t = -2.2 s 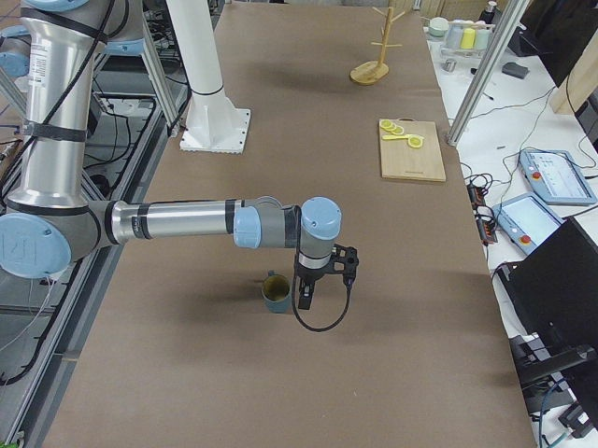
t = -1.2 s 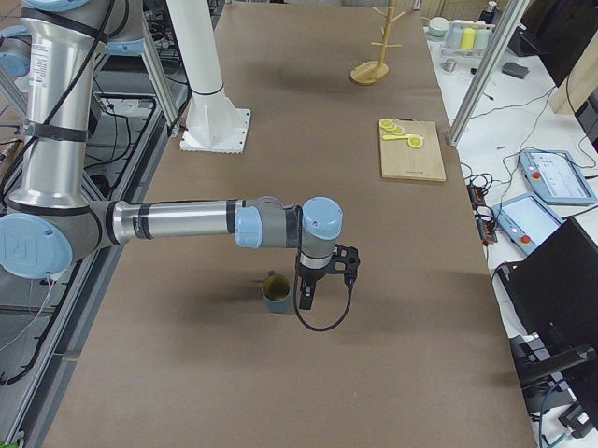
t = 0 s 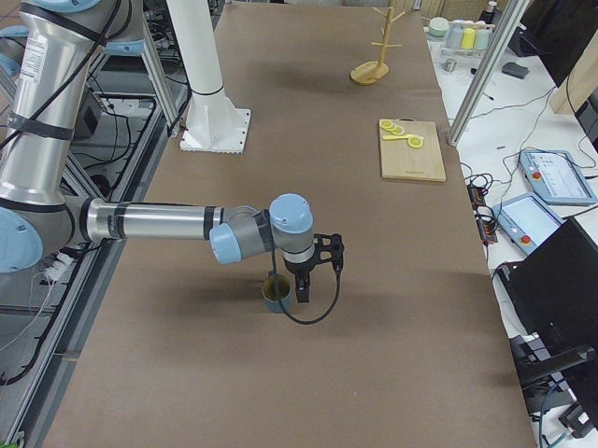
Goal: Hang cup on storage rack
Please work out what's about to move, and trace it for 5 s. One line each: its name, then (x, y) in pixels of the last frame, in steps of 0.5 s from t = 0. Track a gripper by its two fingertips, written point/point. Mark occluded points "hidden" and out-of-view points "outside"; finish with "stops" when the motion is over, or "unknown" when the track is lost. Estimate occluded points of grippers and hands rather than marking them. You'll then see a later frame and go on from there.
blue cup with yellow interior: (277, 293) (277, 293) (277, 293) (277, 293) (288, 284) (314, 262) (339, 240) (345, 213) (343, 182) (339, 153) (329, 131)
robot's right gripper: (305, 268)/(305, 298) (280, 275)/(281, 304) (272, 290)/(273, 313) (273, 302)/(274, 312) (281, 299)/(281, 301) (303, 284)/(303, 285) (337, 253)/(336, 255) (342, 217)/(342, 218) (338, 175)/(337, 175) (328, 147)/(327, 148) (322, 130)/(321, 130)

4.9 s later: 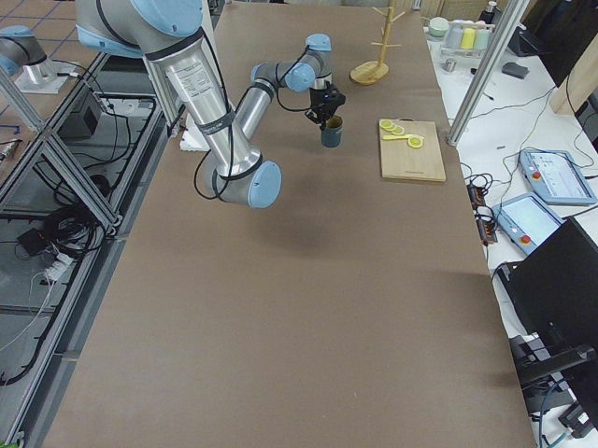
robot's left gripper: outside outside outside outside outside outside outside (348, 8)/(337, 13) (343, 31)/(331, 34) (346, 47)/(333, 51) (346, 72)/(333, 77)
robot's right gripper: (323, 132)/(322, 132) (314, 126)/(313, 126) (314, 123)/(313, 123) (316, 122)/(313, 123) (329, 112)/(316, 120) (336, 114)/(321, 127) (352, 141)/(340, 157) (356, 186)/(348, 206) (342, 232)/(339, 257) (316, 275)/(315, 306) (294, 295)/(292, 328)

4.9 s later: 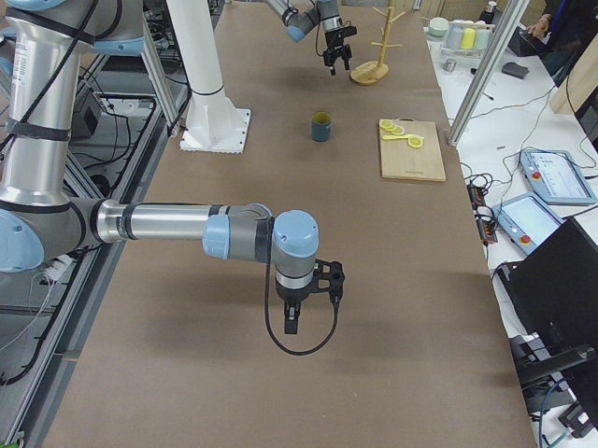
blue cup with yellow interior: (320, 126) (320, 126) (320, 126) (320, 126) (320, 126) (320, 126) (320, 126) (320, 126) (321, 124) (322, 120) (325, 113)
robot's left gripper: (347, 68)/(334, 72) (342, 94)/(330, 100) (330, 108)/(318, 114) (327, 118)/(316, 124) (327, 122)/(319, 126) (328, 122)/(322, 126) (331, 121)/(325, 124) (331, 121)/(326, 124) (330, 123)/(327, 124) (329, 122)/(328, 122) (330, 119)/(329, 119)

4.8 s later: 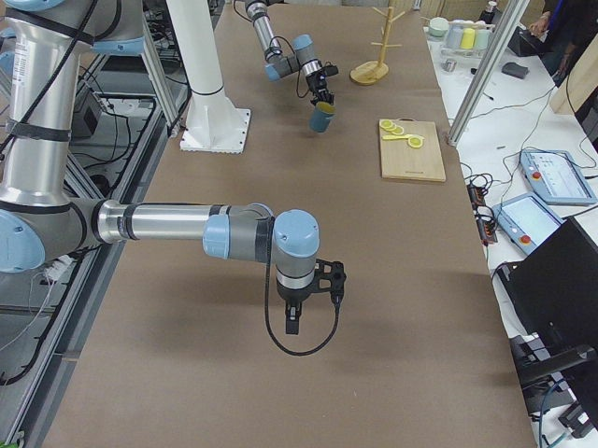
blue cup with yellow interior: (322, 117) (329, 109) (339, 95) (357, 73) (373, 56) (387, 43) (388, 38) (389, 33) (391, 28) stops
robot's left gripper: (329, 120)/(329, 120) (332, 116)/(331, 116) (335, 108)/(335, 108) (342, 92)/(342, 92) (362, 75)/(363, 74) (375, 62)/(376, 61) (385, 49)/(386, 48) (384, 46)/(385, 45) (381, 46)/(381, 45) stops

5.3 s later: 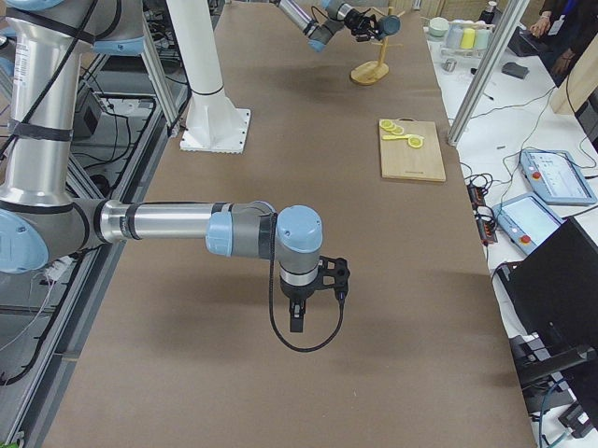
robot's left gripper: (379, 43)/(380, 42) (379, 43)/(379, 42) (375, 47)/(382, 38) (368, 49)/(380, 31) (363, 41)/(375, 23) (356, 32)/(366, 12) (350, 31)/(355, 11) (347, 35)/(343, 20) (348, 34)/(336, 29) (355, 26)/(341, 30) (360, 10)/(347, 22)

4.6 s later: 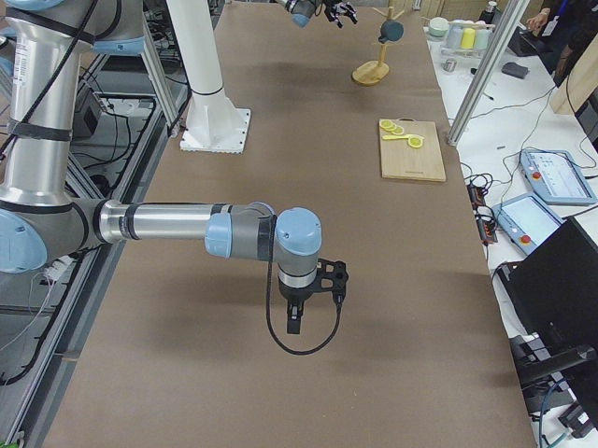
robot's left gripper: (355, 22)/(342, 28) (363, 6)/(350, 19) (361, 4)/(350, 17) (354, 4)/(344, 16) (344, 1)/(337, 11) outside/(331, 5) outside/(329, 1) stops
robot's right gripper: (298, 295)/(295, 328) (297, 295)/(294, 329) (295, 297)/(292, 330) (295, 299)/(292, 333) (296, 299)/(293, 332) (296, 298)/(293, 332) (296, 298)/(293, 332) (299, 301)/(297, 335) (304, 312)/(305, 347) (304, 315)/(305, 350) (306, 304)/(308, 339)

